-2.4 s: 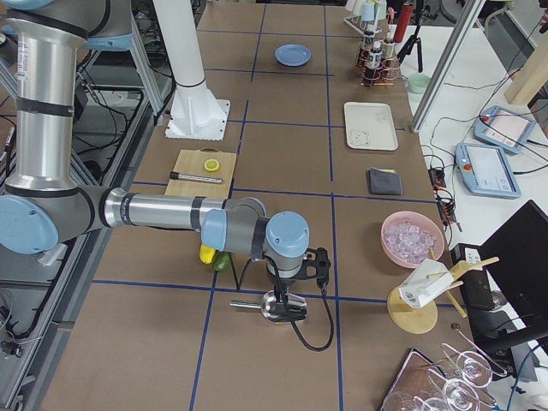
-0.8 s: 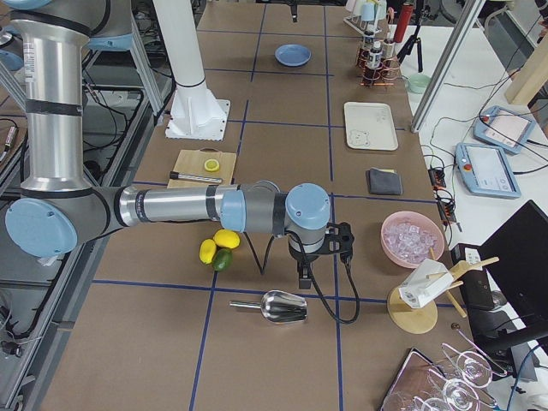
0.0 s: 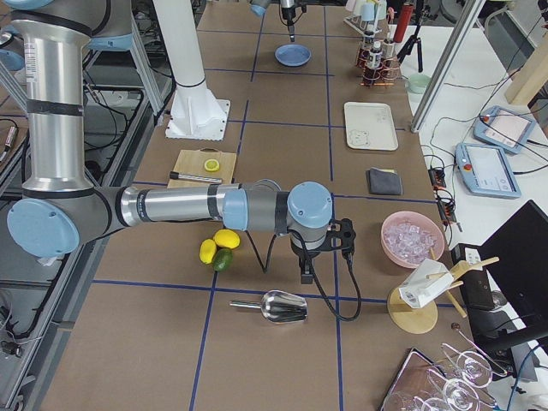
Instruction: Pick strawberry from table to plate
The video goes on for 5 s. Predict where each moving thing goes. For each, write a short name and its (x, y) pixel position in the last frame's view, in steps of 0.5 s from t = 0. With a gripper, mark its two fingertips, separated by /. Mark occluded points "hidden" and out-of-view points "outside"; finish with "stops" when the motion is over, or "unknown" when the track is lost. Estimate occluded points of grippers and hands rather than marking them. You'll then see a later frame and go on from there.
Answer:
blue plate: (293, 55) (293, 55) (293, 55) (293, 55) (292, 55) (291, 56) (299, 50) (310, 42) (307, 77) (302, 97) (296, 108)
robot's left gripper: (291, 38)/(292, 43) (297, 42)/(298, 47) (296, 44)/(297, 49) (292, 45)/(292, 49) (291, 47)/(291, 50) (291, 48)/(291, 48) (287, 39)/(287, 40) (304, 34)/(304, 34) (301, 63)/(302, 63) (290, 91)/(291, 91) (285, 101)/(285, 101)
robot's right gripper: (305, 244)/(306, 275) (306, 242)/(307, 274) (307, 241)/(308, 272) (308, 240)/(309, 271) (308, 240)/(308, 271) (308, 239)/(308, 271) (308, 238)/(309, 270) (310, 236)/(311, 268) (310, 235)/(312, 267) stops

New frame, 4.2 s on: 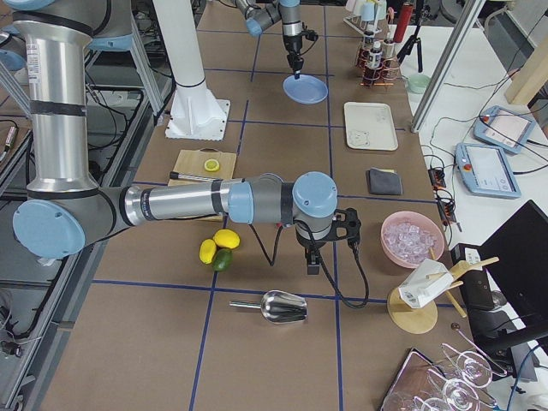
blue plate: (306, 89) (300, 101) (293, 112) (290, 118) stops
robot's left gripper: (296, 77)/(296, 78) (289, 95)/(290, 95) (283, 102)/(283, 103) (282, 97)/(286, 101) (297, 69)/(303, 77) (311, 37)/(316, 46) (319, 20)/(322, 29) stops
robot's right gripper: (310, 235)/(312, 266) (312, 234)/(313, 265) (312, 232)/(313, 263) (312, 231)/(313, 262) (310, 218)/(312, 246) (311, 203)/(312, 227) (299, 199)/(299, 220) (290, 208)/(290, 229) (287, 210)/(287, 231) (285, 212)/(285, 229) (283, 213)/(284, 229)

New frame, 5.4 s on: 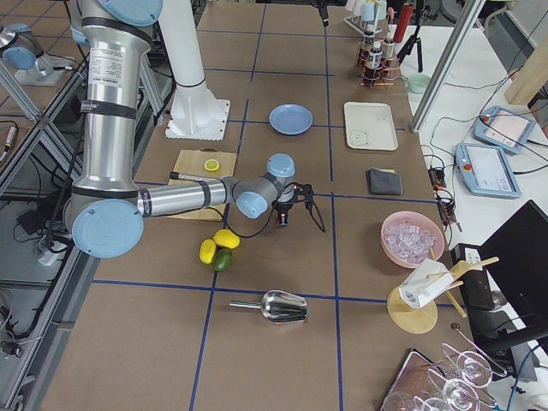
small red strawberry: (280, 223) hidden hidden hidden hidden hidden (288, 120) stops
robot's left gripper: (322, 17)/(325, 27) (322, 16)/(325, 26) (326, 9)/(326, 20) outside/(330, 7) outside outside outside outside outside outside outside
robot's right gripper: (283, 219)/(283, 226) (287, 202)/(287, 209) (303, 148)/(304, 155) (298, 114)/(298, 120) (291, 106)/(290, 111) (290, 112)/(289, 117) (289, 118)/(288, 123) (289, 117)/(289, 123) (297, 104)/(295, 117) (305, 112)/(306, 125) (314, 145)/(319, 163)

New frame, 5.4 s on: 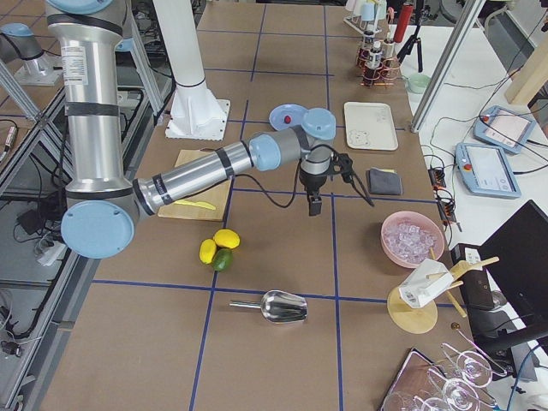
robot's right gripper: (308, 192)/(312, 215) (299, 246)/(306, 275) (297, 258)/(302, 288) (295, 264)/(300, 294) (294, 266)/(299, 296) (295, 265)/(300, 295) (296, 263)/(301, 293) (296, 263)/(301, 293) (298, 262)/(302, 292) (302, 260)/(303, 290) (303, 260)/(304, 290)

